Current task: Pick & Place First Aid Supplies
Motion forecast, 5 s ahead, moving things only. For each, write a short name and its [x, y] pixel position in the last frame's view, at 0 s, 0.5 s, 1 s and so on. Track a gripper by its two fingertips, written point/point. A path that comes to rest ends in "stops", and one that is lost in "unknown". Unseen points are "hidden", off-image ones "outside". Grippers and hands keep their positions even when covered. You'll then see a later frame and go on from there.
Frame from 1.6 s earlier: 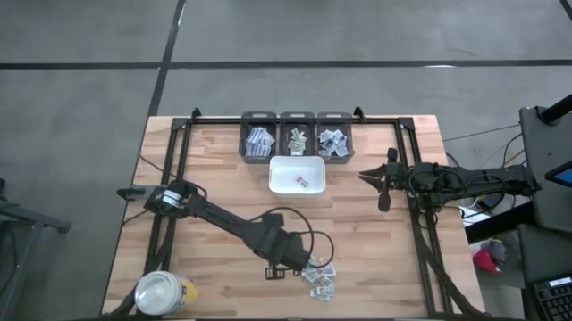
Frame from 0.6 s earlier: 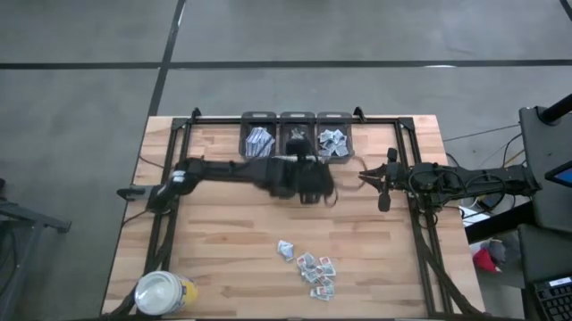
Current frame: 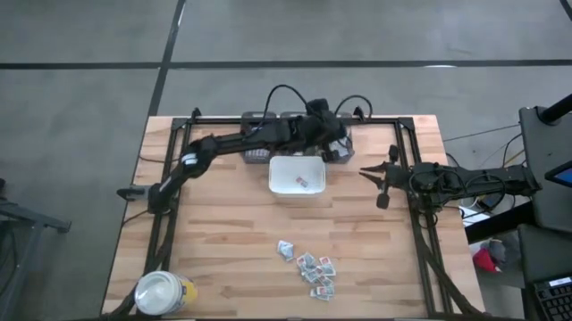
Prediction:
robot's left gripper: [337, 125]/[337, 125] [334, 127]/[334, 127] [332, 126]/[332, 126] [332, 126]/[332, 126] [335, 122]/[335, 122] [337, 120]/[337, 120] [338, 121]/[338, 121] [338, 121]/[338, 121] [338, 120]/[338, 120] [335, 117]/[335, 117] [314, 108]/[314, 111]
robot's right gripper: [359, 173]/[360, 170] [364, 159]/[366, 157] [379, 139]/[381, 137] [364, 145]/[367, 142] [353, 138]/[360, 132] [345, 130]/[352, 124] [341, 127]/[347, 122] [344, 123]/[345, 122] [345, 122]/[345, 122] [345, 122]/[345, 122] [343, 128]/[343, 127]

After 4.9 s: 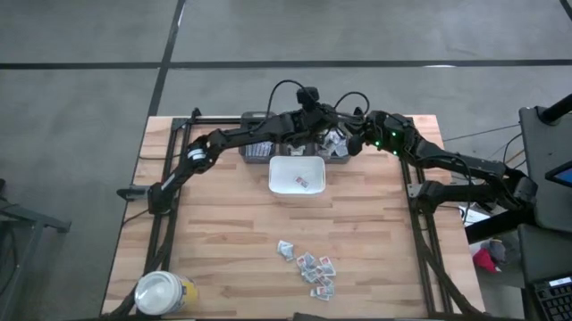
robot's left gripper: [315, 102]/[316, 105] [301, 119]/[302, 122] [290, 121]/[292, 125] [272, 126]/[274, 129] [257, 134]/[259, 137] [259, 138]/[261, 141] [260, 145]/[262, 148] [266, 164]/[267, 167] [256, 167]/[257, 171] [249, 177]/[250, 180] [248, 178]/[248, 181]
robot's right gripper: [344, 124]/[344, 124] [328, 137]/[328, 137] [327, 135]/[327, 135] [329, 140]/[329, 140] [329, 136]/[331, 134] [328, 136]/[333, 130] [333, 173]/[335, 166] [328, 230]/[328, 223] [315, 251]/[315, 245] [311, 251]/[313, 244] [316, 254]/[320, 248]

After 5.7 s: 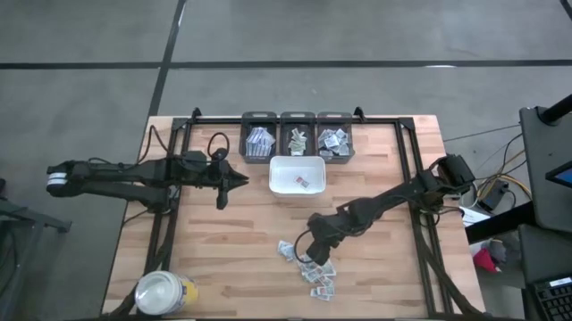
small white sachet: [311, 274] [311, 274] [312, 275] [313, 271] [308, 259] [307, 219] [316, 168] [327, 138] [333, 137] [333, 144] [333, 144]
robot's right gripper: [313, 254]/[317, 248] [307, 261]/[312, 255] [309, 259]/[311, 257] [310, 258]/[310, 258] [309, 249]/[309, 249] [305, 222]/[305, 222] [322, 159]/[322, 159] [331, 127]/[331, 127] [339, 125]/[339, 125] [337, 134]/[337, 134] [334, 134]/[334, 134]

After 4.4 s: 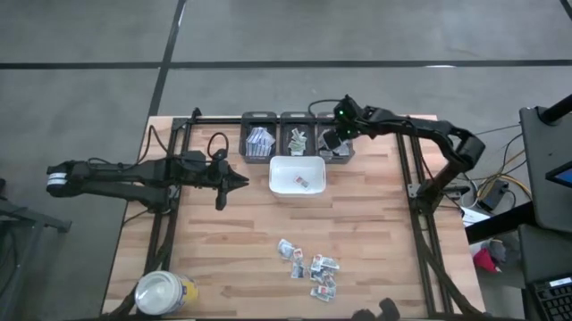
robot's right gripper: [337, 133]/[337, 133] [335, 133]/[335, 133] [332, 136]/[334, 133] [327, 135]/[330, 131] [316, 165]/[317, 162] [308, 211]/[309, 207] [306, 225]/[306, 222] [321, 228]/[321, 226] [347, 219]/[347, 218] [358, 217]/[357, 215] [364, 195]/[364, 193]

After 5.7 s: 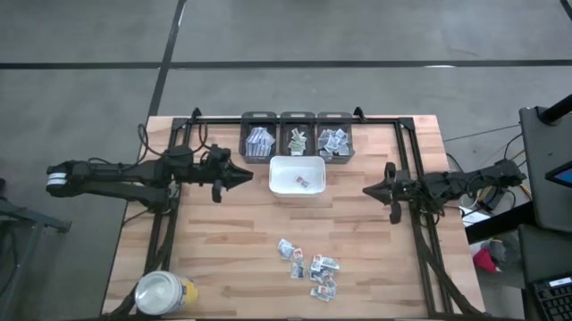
robot's left gripper: [253, 174]/[252, 177] [264, 191]/[263, 194] [268, 213]/[269, 216] [273, 223]/[275, 225] [277, 234]/[279, 236] [281, 239]/[283, 241] [280, 241]/[282, 242] [279, 238]/[284, 242] stops

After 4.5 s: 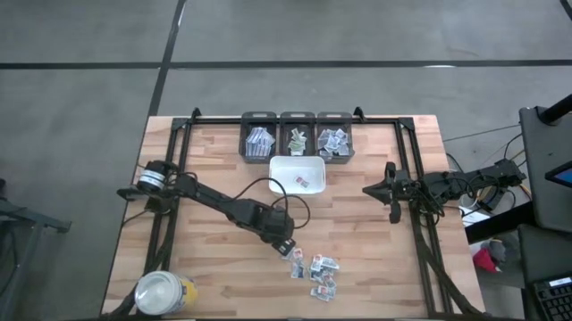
robot's left gripper: [278, 238]/[283, 242] [275, 237]/[280, 241] [275, 236]/[275, 236] [272, 221]/[272, 221] [272, 220]/[272, 220] [274, 218]/[277, 221] [270, 217]/[274, 221] [268, 221]/[272, 224] [269, 220]/[269, 220] [274, 208]/[274, 208] [295, 203]/[295, 203]

